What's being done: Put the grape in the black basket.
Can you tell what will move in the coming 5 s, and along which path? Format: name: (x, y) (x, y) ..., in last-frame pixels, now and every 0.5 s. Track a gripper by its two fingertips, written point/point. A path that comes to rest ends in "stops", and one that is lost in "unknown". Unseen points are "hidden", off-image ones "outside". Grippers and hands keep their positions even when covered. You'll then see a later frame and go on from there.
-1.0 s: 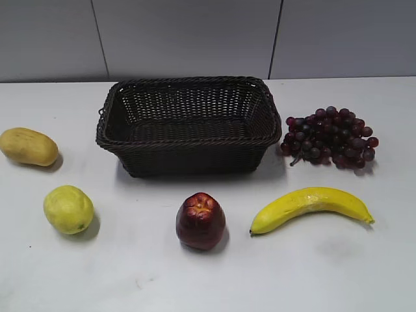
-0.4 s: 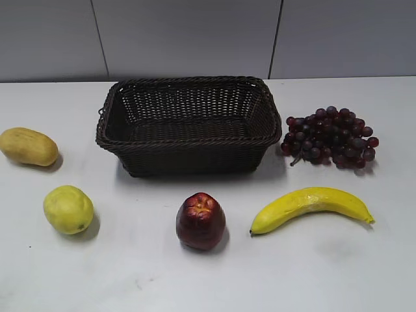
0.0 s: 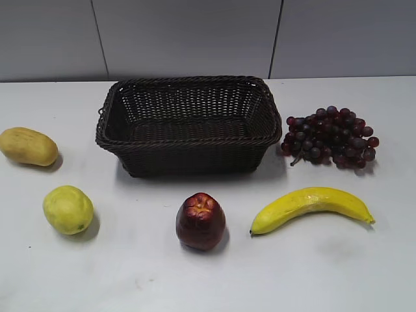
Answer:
bunch of dark purple grapes: (330, 137) (330, 137) (330, 137) (330, 137) (330, 137) (330, 137) (330, 137) (330, 136) (335, 76) (322, 17) (244, 39)
robot's right gripper: outside outside (415, 50)/outside (366, 66)/(403, 64) (327, 85)/(360, 83) (304, 119)/(336, 127) (291, 138)/(319, 147) (299, 133)/(312, 137) (323, 43)/(337, 47) outside outside

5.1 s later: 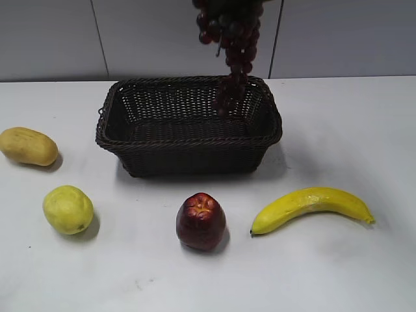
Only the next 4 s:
bunch of dark purple grapes: (232, 43) (212, 107) (197, 126) stops
robot's right gripper: (209, 13)/(223, 14) (200, 106)/(214, 104) (194, 112)/(224, 108) (247, 24)/(283, 15) outside outside outside stops

